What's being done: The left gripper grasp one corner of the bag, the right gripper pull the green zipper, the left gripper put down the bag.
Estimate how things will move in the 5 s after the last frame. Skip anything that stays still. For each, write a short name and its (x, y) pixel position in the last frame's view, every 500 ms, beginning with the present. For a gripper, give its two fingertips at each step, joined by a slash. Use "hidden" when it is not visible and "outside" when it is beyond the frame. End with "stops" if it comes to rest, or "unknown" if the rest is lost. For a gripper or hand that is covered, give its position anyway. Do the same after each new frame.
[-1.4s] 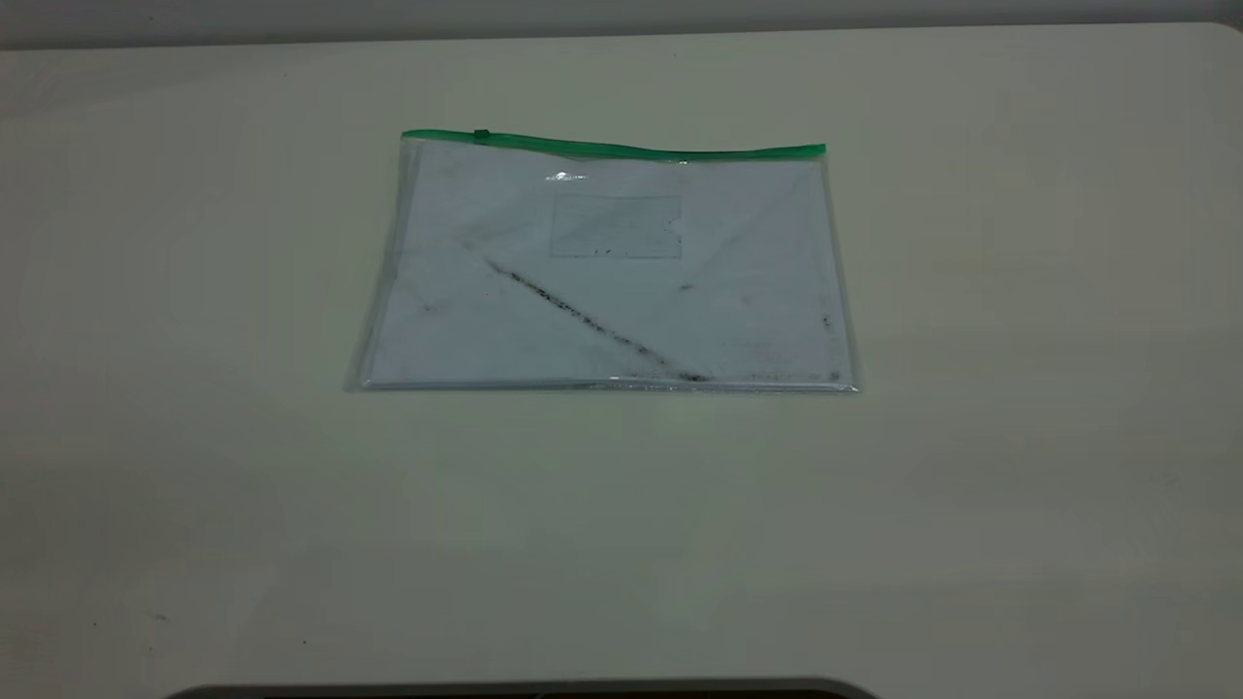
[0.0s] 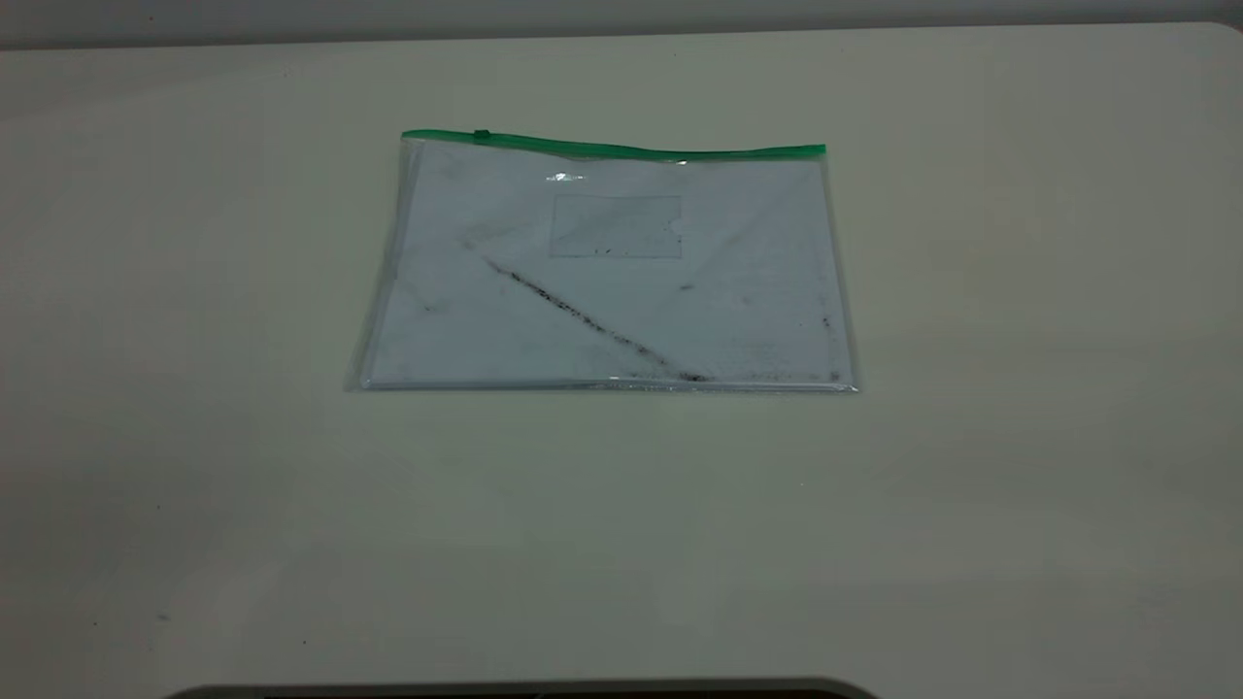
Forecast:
clear plastic bag with green zipper: (610, 268) (610, 268) (610, 268) (610, 268) (610, 268) (610, 268) (610, 267) (609, 260) (604, 239) (603, 220) (668, 239)
robot's left gripper: outside outside outside (24, 58)/(111, 64) (201, 97)/(262, 93) (367, 130)/(406, 123) (398, 162)/(433, 153) (424, 171)/(456, 159) (450, 173)/(464, 168) (476, 72)/(478, 72) (596, 56)/(597, 57)

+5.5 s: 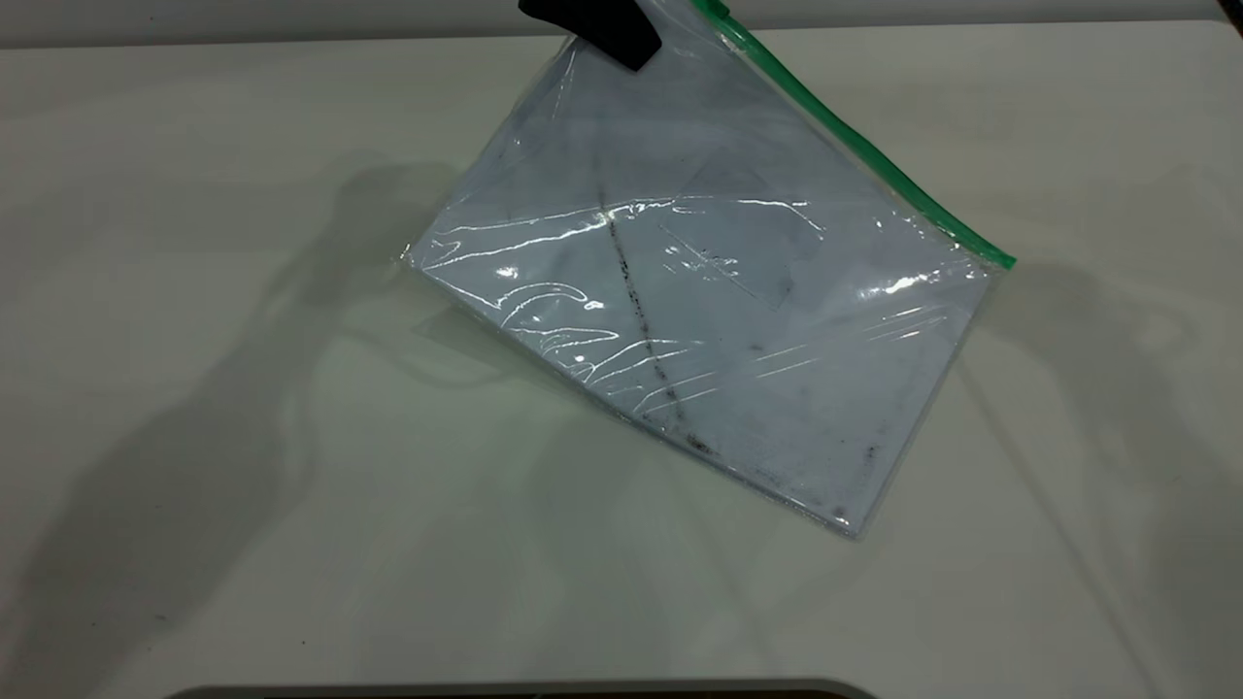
clear plastic bag with green zipper: (715, 256) (713, 260) (712, 265) (711, 268) (711, 268) (711, 268) (711, 268) (697, 253) (667, 218) (636, 184) (611, 132)
robot's left gripper: (658, 59)/(659, 61) (665, 66)/(665, 69) (662, 68)/(661, 72) (661, 68)/(660, 72) (661, 68)/(660, 72) (661, 68)/(660, 72) (661, 70)/(660, 74) (663, 32)/(662, 36) outside outside outside
robot's right gripper: outside (695, 6)/outside (699, 16)/outside (697, 9)/outside (692, 43)/(711, 26) (687, 30)/(703, 17) (695, 30)/(700, 25) (704, 20)/(706, 18) (711, 12)/(713, 11) (722, 3)/(724, 2) (767, 47)/(770, 45)

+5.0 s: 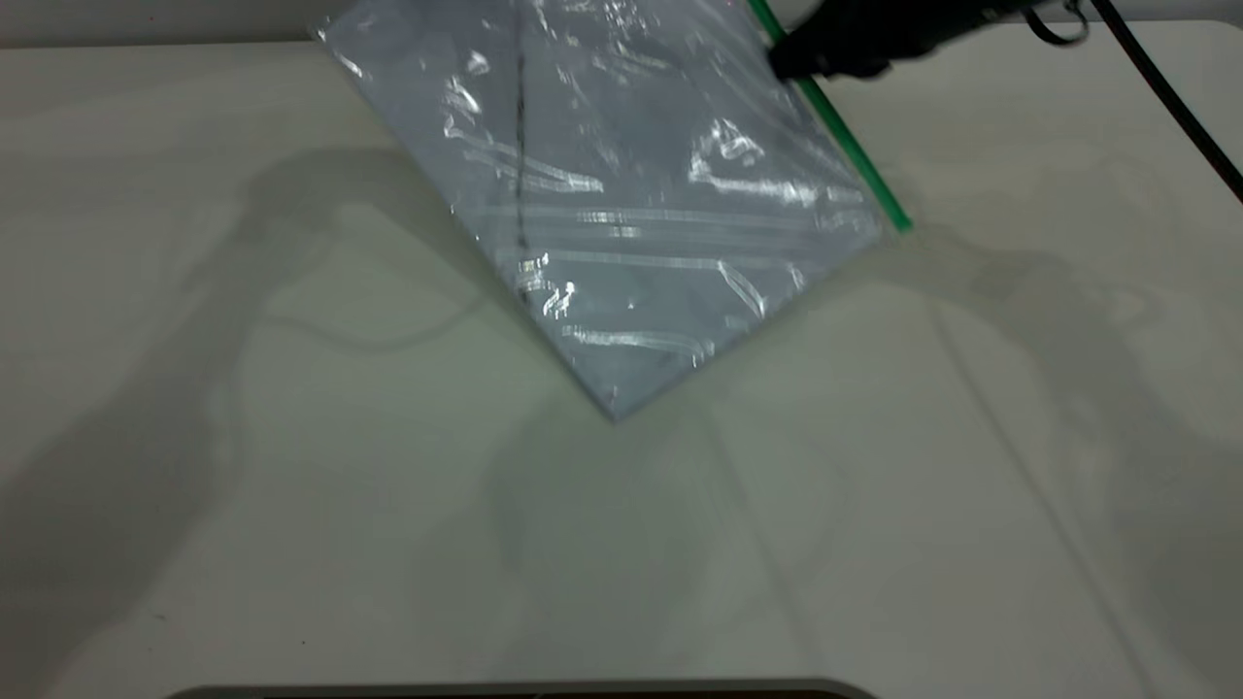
clear plastic bag with green zipper: (610, 126) (599, 89) (614, 85) (610, 151) (625, 228) (660, 306) (651, 324) stops
robot's left gripper: outside outside outside outside (614, 43)/(616, 45) (528, 87)/(567, 88) outside outside outside outside outside
robot's right gripper: (778, 57)/(780, 55) (835, 132)/(837, 130) (878, 153)/(880, 152) (873, 125)/(885, 120) outside outside outside outside outside outside outside

